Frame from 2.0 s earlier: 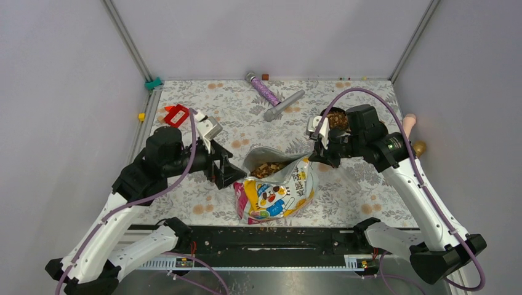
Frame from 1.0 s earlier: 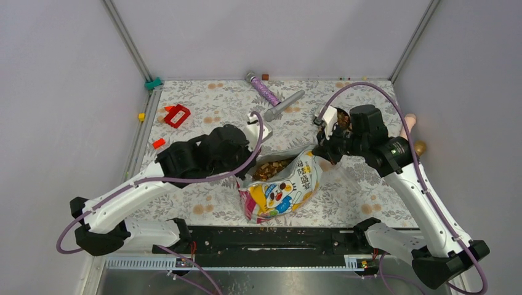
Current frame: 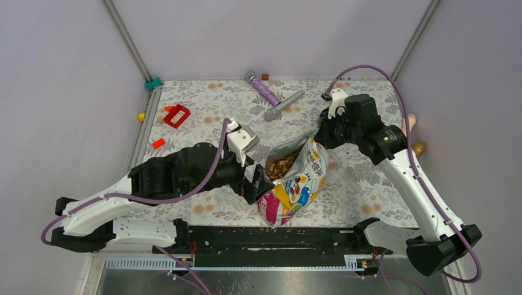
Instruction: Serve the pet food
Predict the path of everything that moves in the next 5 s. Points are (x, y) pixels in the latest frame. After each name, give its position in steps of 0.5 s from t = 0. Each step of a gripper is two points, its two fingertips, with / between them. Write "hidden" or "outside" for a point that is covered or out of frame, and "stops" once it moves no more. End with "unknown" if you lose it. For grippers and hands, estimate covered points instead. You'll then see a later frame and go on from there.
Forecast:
colorful pet food bag: (293, 176) (294, 178) (294, 177) (267, 190) (266, 191) (264, 193) (263, 195) (261, 198) (263, 197) stops
robot's left gripper: (255, 163)/(275, 185) (265, 176)/(285, 197) (268, 174)/(268, 174) (234, 171)/(234, 171) (233, 171)/(234, 172) (233, 186)/(233, 187) (240, 194)/(240, 194) (230, 193)/(231, 193) (235, 193)/(235, 193) (223, 194)/(225, 198) (241, 162)/(254, 191)
robot's right gripper: (315, 137)/(315, 137) (316, 138)/(316, 138) (318, 139)/(318, 139) (311, 166)/(311, 166) (309, 165)/(309, 165) (306, 171)/(304, 152) (303, 173)/(299, 153) (303, 165)/(303, 165) (307, 160)/(307, 160) (305, 163)/(305, 163) (304, 154)/(304, 154)

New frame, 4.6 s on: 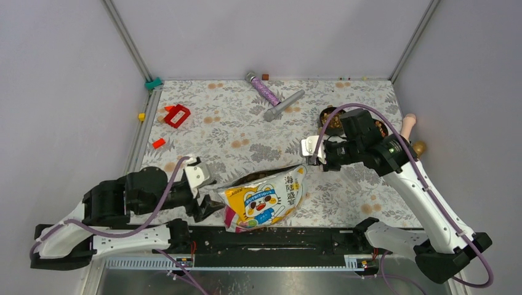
colorful pet food bag: (263, 196) (266, 192) (267, 192) (270, 195) (269, 199) (264, 202) (262, 203) (261, 205) stops
robot's left gripper: (218, 183)/(226, 204) (247, 162)/(259, 191) (243, 163)/(253, 191) (250, 184)/(250, 184) (247, 190)/(247, 190) (243, 193)/(243, 193) (241, 196)/(241, 196) (240, 201)/(240, 201) stops
robot's right gripper: (308, 163)/(308, 163) (304, 154)/(304, 154) (305, 155)/(305, 155) (310, 155)/(310, 155) (312, 162)/(312, 162) (312, 173)/(310, 157) (303, 170)/(303, 151) (298, 175)/(295, 153) (290, 170)/(290, 168) (292, 176)/(290, 169) (285, 179)/(284, 175)

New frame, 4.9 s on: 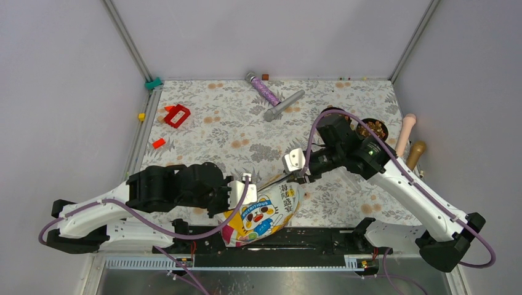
colorful pet food bag: (260, 209) (260, 210) (258, 212) (257, 213) (256, 213) (262, 200) (264, 197) (264, 196) (264, 197) (266, 198) (268, 200)
robot's left gripper: (238, 204)/(238, 204) (238, 204)/(238, 204) (236, 204)/(236, 204) (234, 205)/(234, 205) (238, 187)/(241, 203) (256, 176)/(260, 191) (236, 158)/(249, 187) (240, 148)/(256, 176) (258, 168)/(268, 193) (249, 181)/(249, 182) (252, 186)/(252, 186)
robot's right gripper: (287, 181)/(284, 173) (284, 177)/(284, 176) (281, 181)/(277, 165) (278, 181)/(275, 169) (277, 178)/(277, 178) (281, 165)/(281, 165) (285, 167)/(285, 167) (284, 168)/(284, 168) (285, 165)/(285, 165) (288, 167)/(288, 167) (285, 165)/(286, 153)

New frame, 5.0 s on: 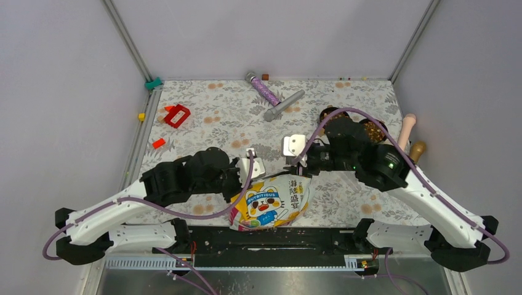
robot's right gripper: (284, 167)/(284, 154) (277, 179)/(274, 161) (269, 184)/(266, 167) (269, 177)/(269, 177) (275, 179)/(274, 171) (277, 177)/(277, 177) (281, 173)/(281, 173) (285, 172)/(285, 172) (294, 170)/(294, 169) (298, 168)/(298, 166) (304, 167)/(304, 167)

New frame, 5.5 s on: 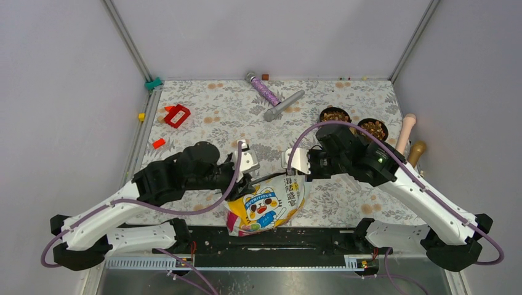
robot's left gripper: (252, 179)/(255, 189) (257, 185)/(258, 185) (245, 174)/(251, 190) (243, 188)/(243, 189) (238, 189)/(238, 189) (230, 190)/(230, 190) (226, 191)/(226, 192) (223, 184)/(232, 199) (253, 186)/(253, 186) (263, 181)/(264, 181) (264, 170)/(272, 190)

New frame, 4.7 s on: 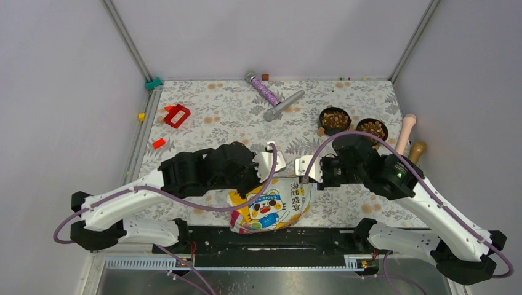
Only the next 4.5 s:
robot's left gripper: (264, 182)/(264, 182) (272, 177)/(275, 185) (275, 183)/(275, 183) (275, 182)/(275, 182) (273, 180)/(274, 180) (269, 179)/(269, 179) (269, 181)/(269, 181) stops
robot's right gripper: (311, 173)/(311, 173) (311, 175)/(311, 175) (307, 176)/(307, 173) (280, 182)/(278, 169) (275, 178)/(275, 178) (291, 179)/(289, 174) (286, 181)/(284, 174) (272, 178)/(272, 178) (274, 176)/(274, 176) (277, 174)/(277, 174)

